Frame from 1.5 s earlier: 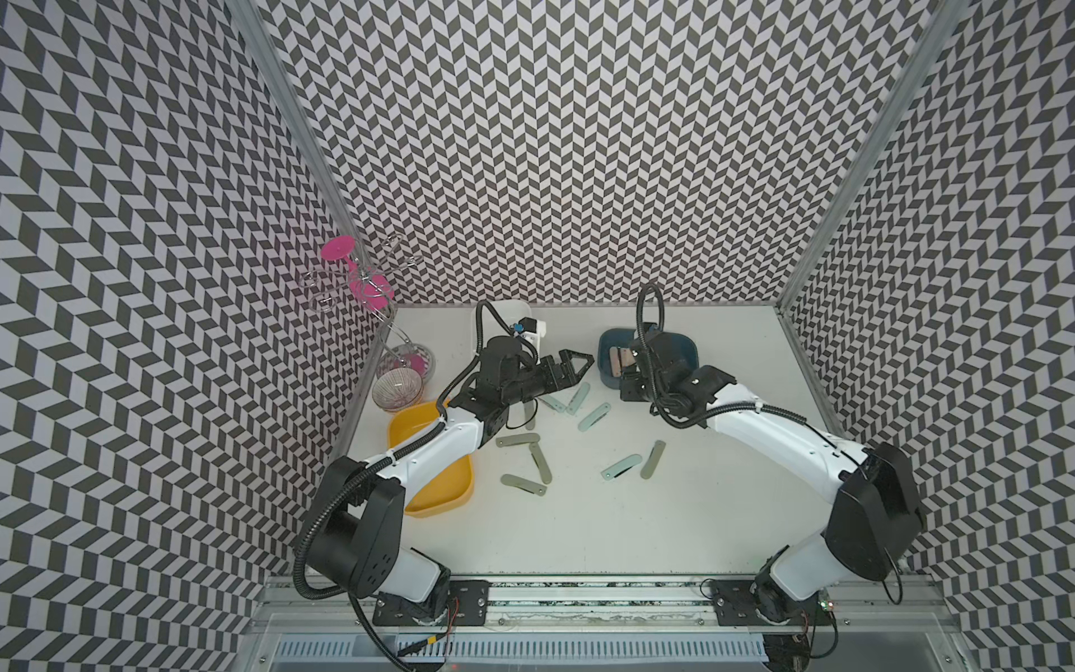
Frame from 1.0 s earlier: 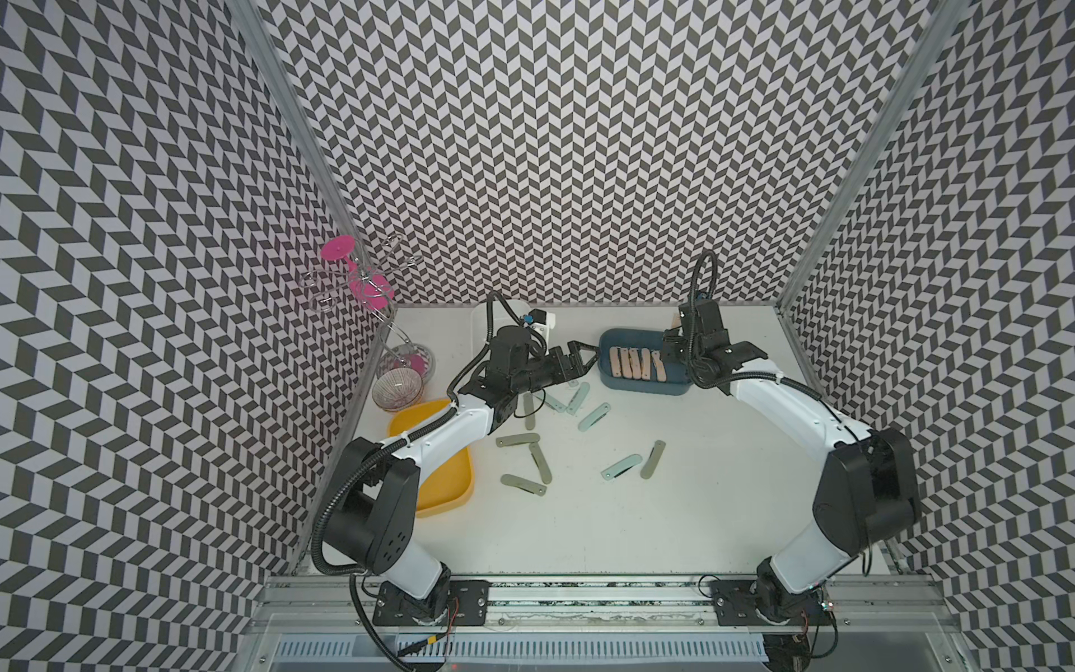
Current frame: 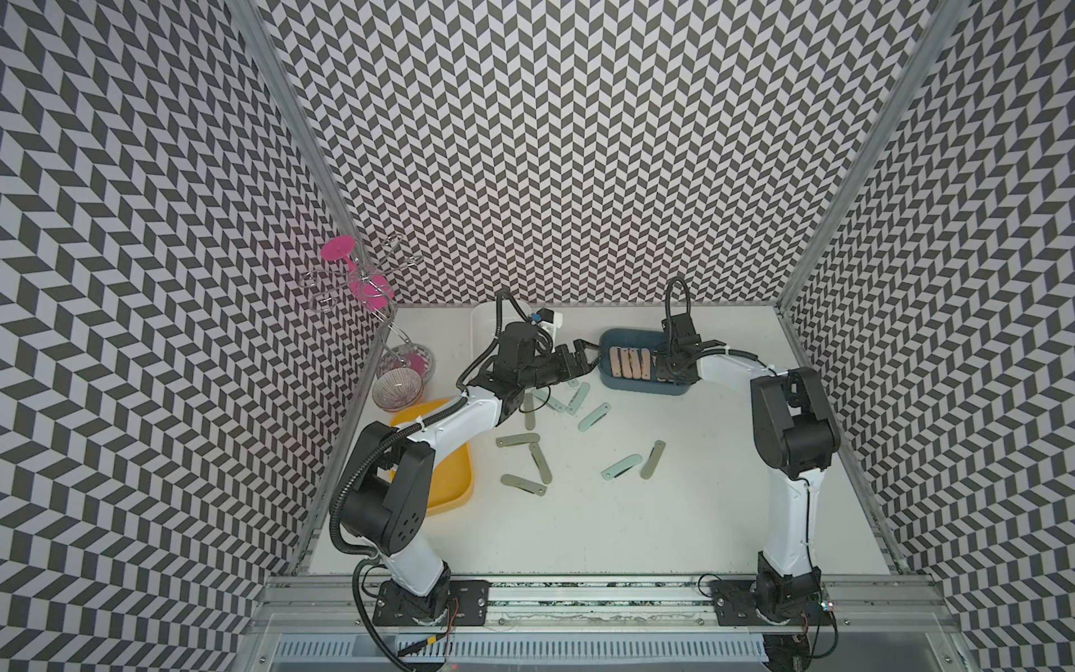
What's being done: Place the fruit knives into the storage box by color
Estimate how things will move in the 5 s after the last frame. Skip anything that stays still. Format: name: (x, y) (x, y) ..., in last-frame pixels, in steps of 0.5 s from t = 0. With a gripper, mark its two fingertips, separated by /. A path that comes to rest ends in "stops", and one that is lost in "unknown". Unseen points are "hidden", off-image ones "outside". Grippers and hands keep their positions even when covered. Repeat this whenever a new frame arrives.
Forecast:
dark blue storage box: (648, 361) (648, 361) (648, 361) (648, 361) (675, 361) (700, 360) stops
pink fruit knife: hidden hidden hidden (672, 368) (694, 365) (722, 361) stops
robot's left gripper: (581, 362)/(606, 352) (582, 362)/(606, 352) (584, 358)/(611, 348) (590, 355)/(620, 348) (626, 365)/(658, 360) (658, 371)/(690, 366) (627, 345)/(661, 341) (502, 376)/(540, 364) (453, 414)/(492, 397) (461, 437)/(486, 428) (477, 436)/(496, 429)
robot's right gripper: (668, 367)/(674, 367) (666, 363)/(680, 364) (664, 327)/(687, 330) (674, 382)/(705, 389) (687, 380)/(717, 389) (696, 379)/(728, 390) (685, 382)/(714, 390) (657, 414)/(683, 420) (644, 408)/(668, 413) stops

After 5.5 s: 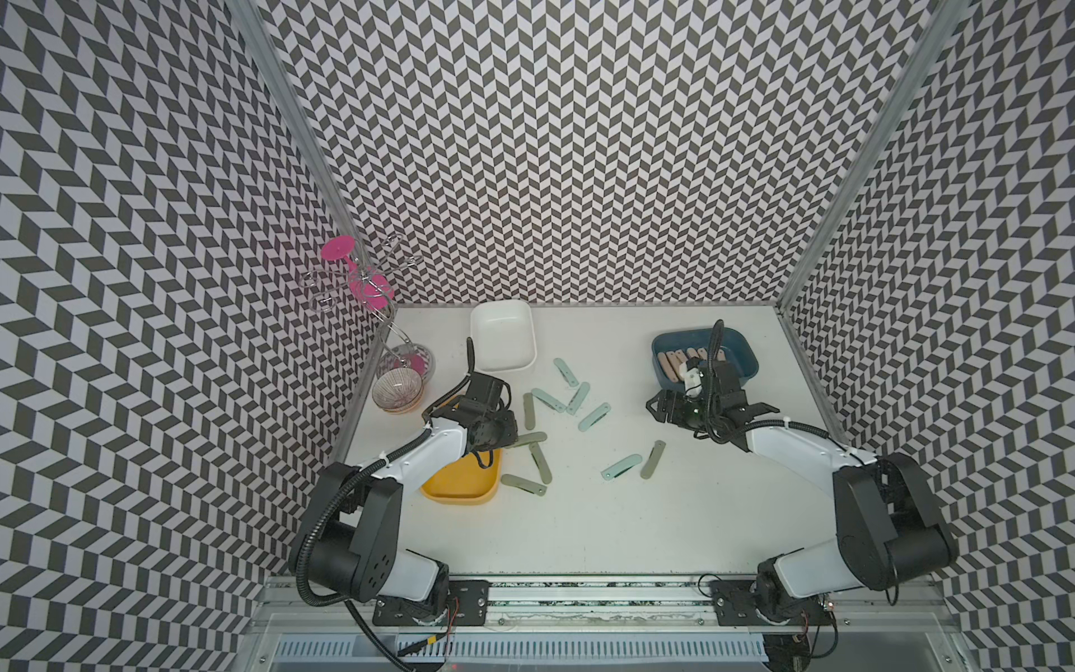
yellow storage box: (462, 450) (465, 452) (465, 451) (501, 426) (593, 389) (657, 390) (677, 412) (674, 410) (665, 404) stops
robot's left gripper: (502, 435)/(512, 432) (504, 429)/(507, 428) (504, 429)/(506, 429) (507, 384)/(510, 383) (611, 382)/(613, 383) (688, 428)/(688, 430) (702, 447)/(702, 449) (691, 435)/(692, 438) (685, 427)/(686, 430) (680, 417)/(684, 433) (686, 382)/(694, 402)
robot's right gripper: (645, 406)/(670, 411) (645, 406)/(670, 411) (646, 406)/(671, 411) (643, 392)/(668, 397) (690, 377)/(715, 390) (729, 373)/(754, 392) (742, 377)/(767, 398) (742, 378)/(767, 399) (740, 381)/(764, 402) stops

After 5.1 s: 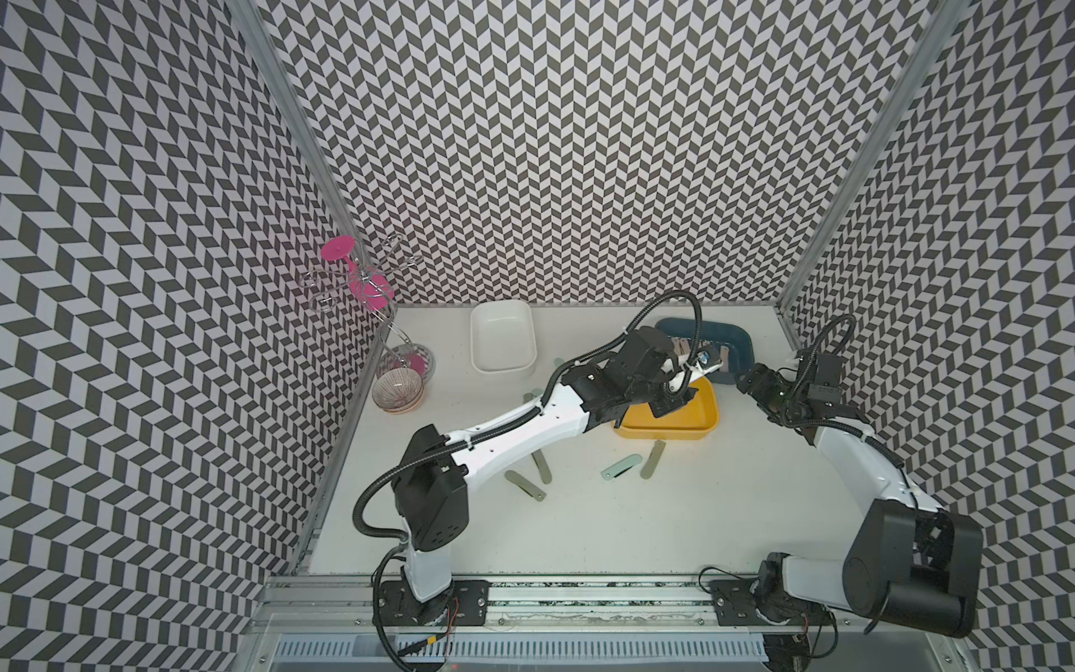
robot's left gripper: (684, 369)/(694, 390) (588, 346)/(612, 365) (522, 371)/(561, 380) (541, 393)/(573, 397) (544, 395)/(575, 399) (549, 399)/(579, 403) (550, 400)/(580, 403) (553, 403)/(583, 406) (555, 405)/(585, 407) (558, 406)/(587, 408) (576, 406)/(604, 410)
robot's right gripper: (735, 376)/(758, 395) (674, 390)/(701, 401) (644, 463)/(674, 466) (639, 473)/(670, 475) (645, 470)/(668, 469) (648, 472)/(671, 470) (642, 459)/(664, 457) (654, 472)/(675, 469) (653, 467)/(664, 465) (652, 469)/(657, 468) (649, 469)/(670, 467)

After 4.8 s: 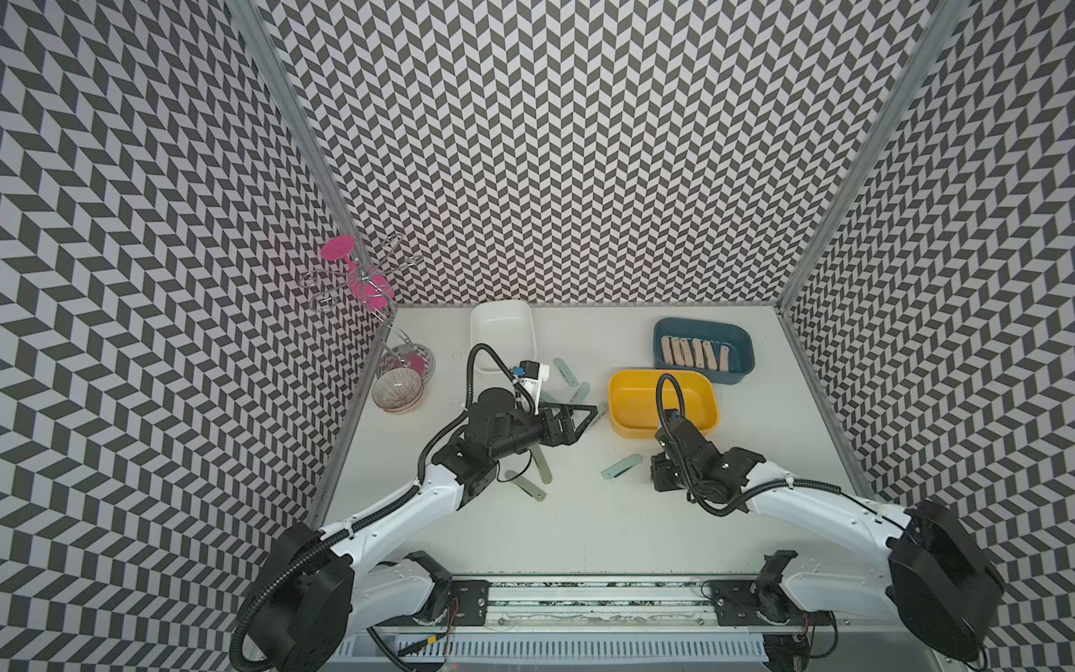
robot's right gripper: (654, 467)/(658, 467) (653, 464)/(680, 464) (641, 460)/(662, 458) (640, 466)/(659, 464) (642, 476)/(661, 474) (650, 473)/(658, 473) (653, 484)/(659, 484) (644, 487)/(650, 486) (647, 491)/(666, 488) (644, 474)/(651, 473) (639, 472)/(645, 471)

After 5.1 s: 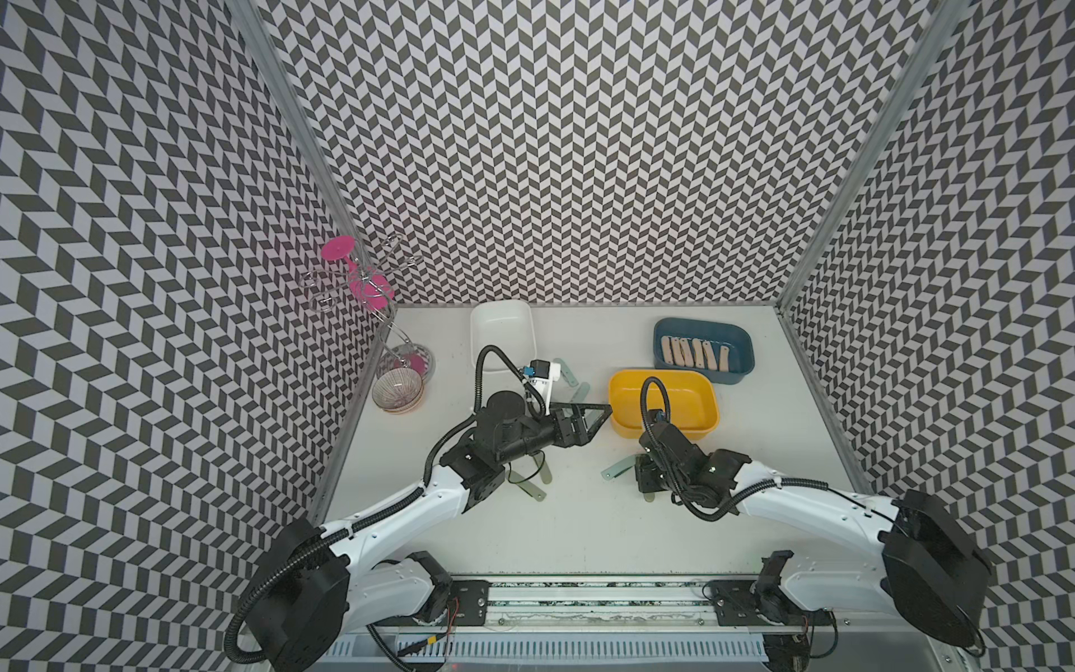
olive green fruit knife: (648, 480) hidden hidden hidden (623, 408) stops
robot's left gripper: (584, 408)/(610, 409) (579, 400)/(606, 400) (564, 390)/(591, 386) (570, 391)/(597, 386) (571, 391)/(597, 386) (566, 389)/(593, 385) (528, 395)/(559, 388) (467, 403)/(499, 386) (447, 412)/(475, 388) stops
robot's right gripper: (636, 467)/(642, 466) (616, 414)/(622, 414) (627, 389)/(633, 390) (623, 400)/(628, 401) (618, 403)/(626, 404) (624, 385)/(639, 387) (610, 369)/(634, 369) (538, 448)/(559, 434) (508, 490)/(524, 470) (509, 489)/(521, 472) (507, 486)/(513, 477)

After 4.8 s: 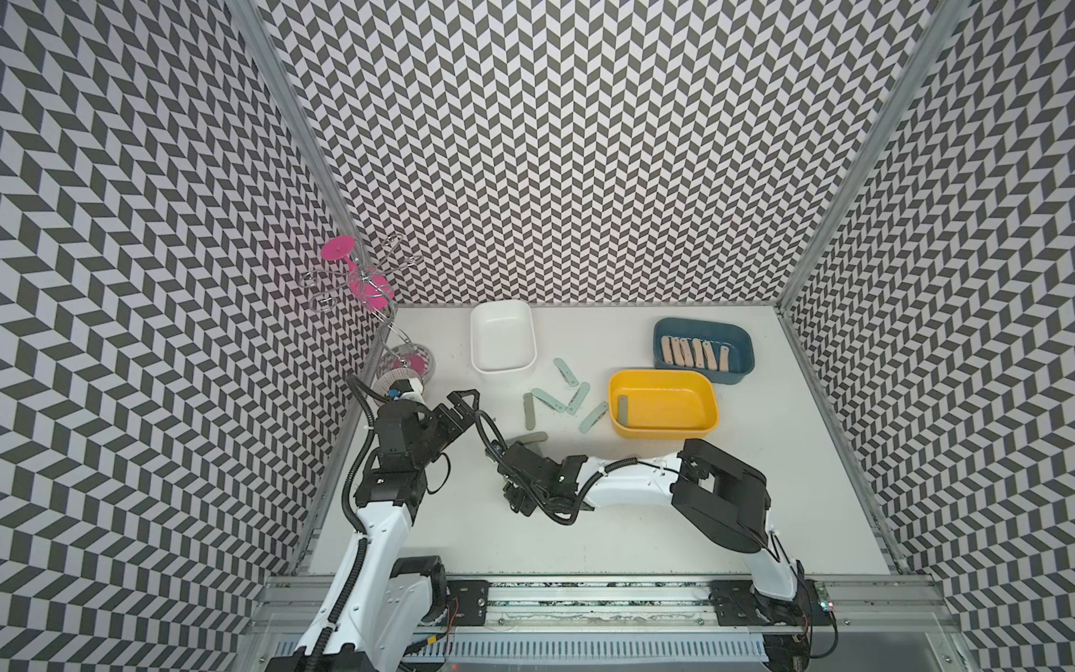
robot's left gripper: (451, 417)/(477, 393) (452, 416)/(478, 392) (456, 411)/(480, 388) (459, 401)/(482, 379) (511, 389)/(536, 374) (554, 394)/(582, 383) (554, 392)/(582, 381) (554, 391)/(582, 381) (553, 391)/(581, 380) (529, 405)/(559, 395) (484, 408)/(512, 393)
robot's right gripper: (508, 488)/(517, 476) (508, 485)/(512, 478) (510, 479)/(515, 474) (534, 432)/(539, 427) (616, 378)/(622, 376) (632, 389)/(637, 389) (633, 395)/(638, 394) (632, 398)/(639, 398) (634, 389)/(649, 389) (610, 377)/(631, 375) (540, 456)/(560, 445)

